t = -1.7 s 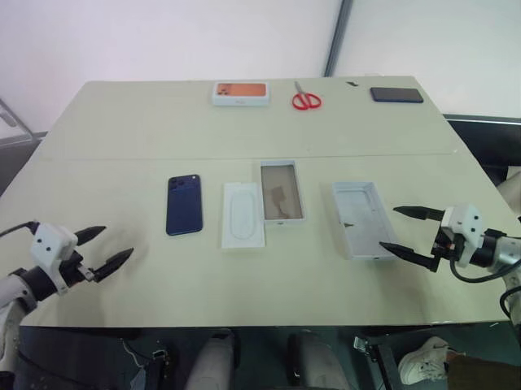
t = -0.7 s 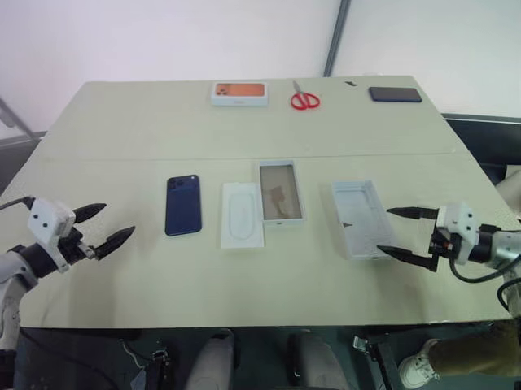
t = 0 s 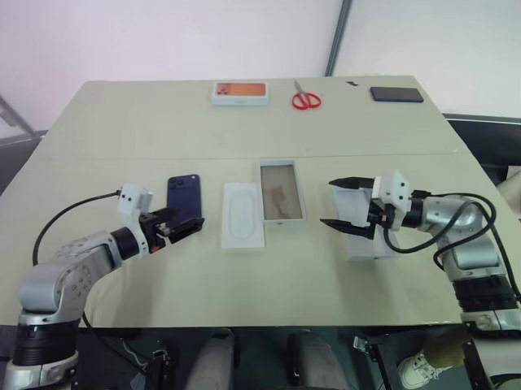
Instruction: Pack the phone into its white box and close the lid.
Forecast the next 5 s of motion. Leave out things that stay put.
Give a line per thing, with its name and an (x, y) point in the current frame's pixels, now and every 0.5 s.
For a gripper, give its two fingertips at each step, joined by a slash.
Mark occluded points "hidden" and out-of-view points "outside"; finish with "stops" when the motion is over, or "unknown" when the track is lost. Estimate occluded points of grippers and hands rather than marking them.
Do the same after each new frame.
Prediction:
white insert tray: (243, 214) (243, 214) (243, 214) (241, 205) (236, 190) (231, 175) (234, 172) (242, 175) (252, 181) (260, 194) (269, 208)
white box base: (282, 193) (282, 193) (282, 193) (283, 193) (284, 193) (285, 193) (282, 198) (277, 206) (274, 213) stops
left gripper: (181, 210)/(205, 219) (207, 213)/(219, 219) (234, 217)/(233, 220) (230, 216)/(227, 218) (224, 204)/(221, 207) (218, 192)/(215, 196) (220, 192)/(218, 195) (228, 194)/(226, 197) (237, 200)/(234, 202) (240, 197)/(236, 200) (242, 194)/(239, 198)
right gripper: (328, 183)/(319, 219) (319, 184)/(312, 221) (310, 185)/(304, 223) (302, 191)/(296, 228) (290, 200)/(285, 236) (278, 209)/(274, 244) (272, 213)/(269, 245) (267, 220)/(265, 251) (278, 221)/(277, 249) (280, 207)/(276, 233) (281, 194)/(276, 216)

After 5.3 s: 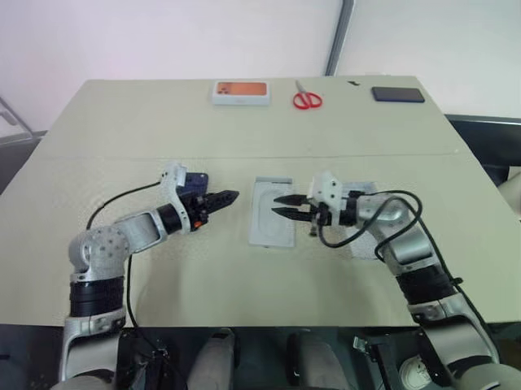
dark blue phone: (190, 202) (188, 202) (186, 202) (181, 202) (181, 202) (190, 202) (200, 206) (206, 207) (209, 207) (210, 206) (202, 202)
white insert tray: (272, 213) (272, 213) (270, 213) (268, 212) (265, 212) (272, 212) (277, 212) stops
white box base: (274, 213) (274, 213) (270, 213) (268, 213) (265, 213) (272, 213) (277, 213) stops
left gripper: (239, 192)/(235, 197) (187, 195)/(205, 205) (193, 193)/(209, 201) (166, 194)/(163, 198) (170, 196)/(168, 201) (184, 195)/(182, 200) (192, 201)/(189, 206) (195, 201)/(192, 207) (199, 201)/(196, 207) (208, 202)/(204, 207) (225, 202)/(221, 208)
right gripper: (273, 200)/(271, 209) (264, 219)/(264, 222) (257, 216)/(257, 219) (234, 183)/(234, 185) (205, 201)/(205, 204) (208, 203)/(208, 206) (217, 205)/(217, 208) (222, 205)/(222, 209) (225, 205)/(225, 208) (226, 205)/(226, 208) (221, 207)/(221, 210)

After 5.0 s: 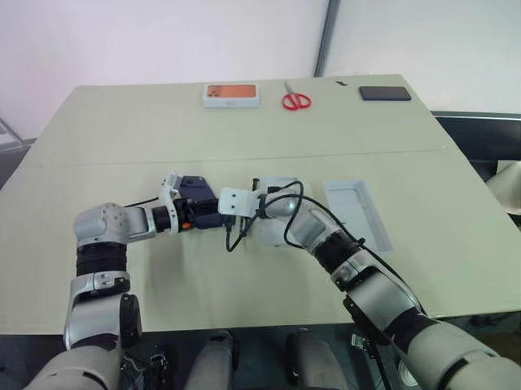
dark blue phone: (202, 202) (199, 199) (200, 199) (201, 197) (200, 195) (192, 193) (200, 187) (208, 188) (212, 185) (218, 185) (225, 198)
white insert tray: (280, 211) (280, 211) (280, 211) (280, 211) (280, 211) (286, 210) (284, 210) (282, 208) (271, 213) (258, 220) (257, 222)
white box base: (280, 212) (280, 212) (280, 212) (280, 212) (280, 212) (286, 212) (284, 211) (282, 210) (271, 215) (258, 221) (257, 223)
left gripper: (225, 202)/(221, 208) (209, 198)/(206, 203) (199, 192)/(197, 197) (201, 194)/(199, 199) (202, 196)/(199, 201) (195, 196)/(193, 201) (204, 191)/(201, 196) (209, 192)/(207, 197) (214, 188)/(211, 193) (219, 188)/(217, 193) (226, 200)/(224, 205)
right gripper: (221, 207)/(221, 210) (221, 208)/(221, 211) (221, 208)/(221, 211) (220, 208)/(220, 211) (219, 208)/(218, 211) (249, 204)/(246, 229) (282, 228)/(283, 255) (278, 232)/(276, 243) (267, 236)/(265, 253) (254, 240)/(253, 266) (266, 228)/(265, 257)

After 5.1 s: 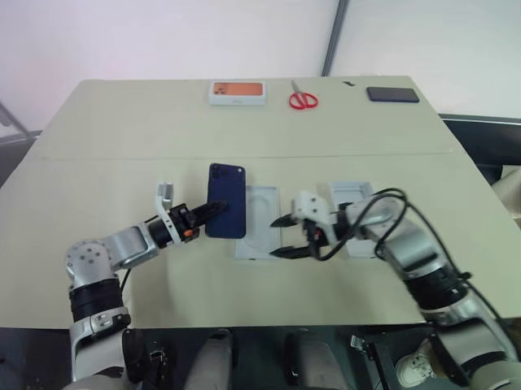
dark blue phone: (226, 201) (248, 212) (254, 218) (259, 222) (259, 222) (260, 222) (268, 222) (298, 222) (314, 222) (317, 222) (319, 223)
white box base: (258, 223) (260, 223) (260, 223) (260, 223) (260, 223) (260, 223) (268, 223) (298, 223) (315, 224) (318, 224) (320, 224)
white box lid: (364, 220) (364, 220) (364, 220) (364, 220) (364, 220) (364, 220) (367, 220) (380, 222) (387, 222) (389, 222) (394, 220)
left gripper: (228, 203)/(225, 208) (250, 214)/(247, 219) (243, 213)/(239, 218) (233, 213)/(229, 217) (230, 218)/(228, 221) (230, 223)/(230, 226) (245, 228)/(245, 230) (275, 225)/(275, 228) (287, 224)/(287, 227) (283, 220)/(283, 222) (270, 208)/(271, 212)
right gripper: (269, 225)/(269, 253) (297, 211)/(295, 239) (290, 207)/(287, 234) (286, 206)/(282, 231) (286, 210)/(285, 223) (286, 215)/(286, 218) (290, 223)/(290, 225) (320, 227)/(320, 230) (337, 224)/(337, 226) (342, 216)/(342, 219) (348, 204)/(346, 209)

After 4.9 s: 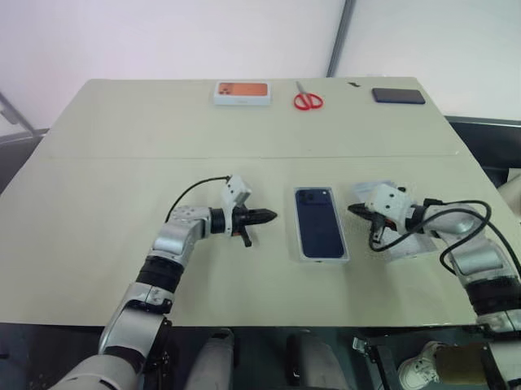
white box lid: (393, 220) (396, 219) (396, 219) (396, 219) (396, 219) (396, 219) (396, 219) (396, 219) (389, 207) (381, 195) (357, 166)
left gripper: (278, 214)/(277, 216) (242, 188)/(248, 194) (224, 184)/(236, 201) (222, 199)/(231, 222) (222, 206)/(231, 231) (226, 209)/(234, 235) (229, 207)/(238, 232) (230, 206)/(240, 231) (231, 205)/(241, 230) (232, 205)/(242, 229) (231, 203)/(243, 226)
right gripper: (348, 206)/(348, 209) (350, 196)/(341, 212) (374, 180)/(353, 204) (381, 207)/(355, 224) (380, 221)/(352, 234) (380, 219)/(352, 232) (375, 225)/(357, 233) (378, 211)/(353, 220) (371, 203)/(353, 211) (364, 196)/(353, 201) (337, 171)/(334, 174)

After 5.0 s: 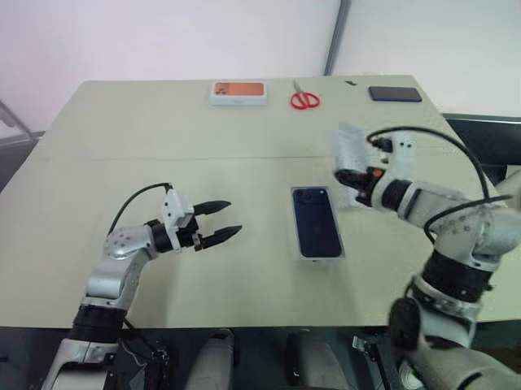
white box lid: (357, 166) (290, 185) (281, 199) (279, 219) (282, 214) (291, 214) (312, 220) stops
left gripper: (231, 203)/(243, 226) (217, 203)/(229, 227) (221, 203)/(233, 225) (225, 202)/(238, 224) (262, 203)/(263, 206) (280, 205)/(281, 207) (283, 204)/(284, 206) (269, 216)/(269, 219) (282, 217)/(282, 220) (286, 215)/(286, 218) (286, 213)/(286, 215)
right gripper: (337, 171)/(334, 174) (286, 196)/(283, 193) (277, 205)/(274, 202) (274, 216)/(271, 213) (278, 211)/(275, 207) (302, 193)/(300, 182) (360, 170)/(331, 184) (342, 187)/(338, 190) (336, 198)/(334, 200) (334, 203)/(332, 205) (335, 205)/(333, 207)

